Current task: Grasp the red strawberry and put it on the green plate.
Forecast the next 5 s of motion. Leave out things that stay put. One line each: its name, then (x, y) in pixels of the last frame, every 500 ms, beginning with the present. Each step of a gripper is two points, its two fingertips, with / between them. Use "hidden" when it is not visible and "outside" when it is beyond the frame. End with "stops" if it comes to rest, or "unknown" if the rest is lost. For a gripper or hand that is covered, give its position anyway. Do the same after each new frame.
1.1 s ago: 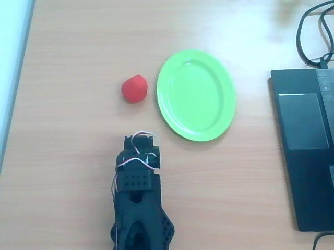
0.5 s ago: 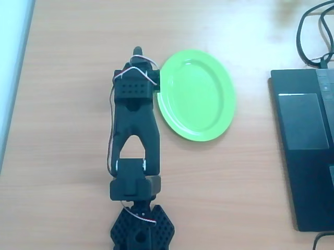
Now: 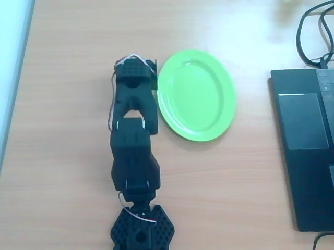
red strawberry: hidden hidden (110, 86) (103, 80) (100, 83) hidden hidden hidden hidden hidden hidden
gripper: (144, 106)/(142, 68) (141, 100)/(139, 76) (140, 103)/(138, 85) (129, 102)/(119, 72) (115, 90)/(101, 61) (113, 94)/(99, 68) (113, 95)/(105, 78) (119, 93)/(108, 67) (124, 91)/(118, 75) (124, 80)/(121, 71) (206, 60)/(212, 43)

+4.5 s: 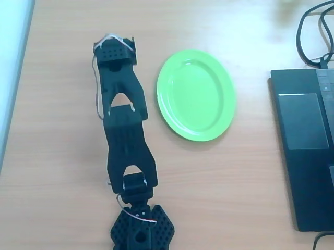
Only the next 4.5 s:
gripper: (124, 80)/(121, 71) (206, 60)/(212, 43) (216, 90)/(223, 72) (193, 93)/(197, 66) (182, 62)/(186, 29) (152, 86)/(152, 86) (151, 122)/(151, 122) (148, 158)/(148, 158) (148, 160)/(148, 160) unknown

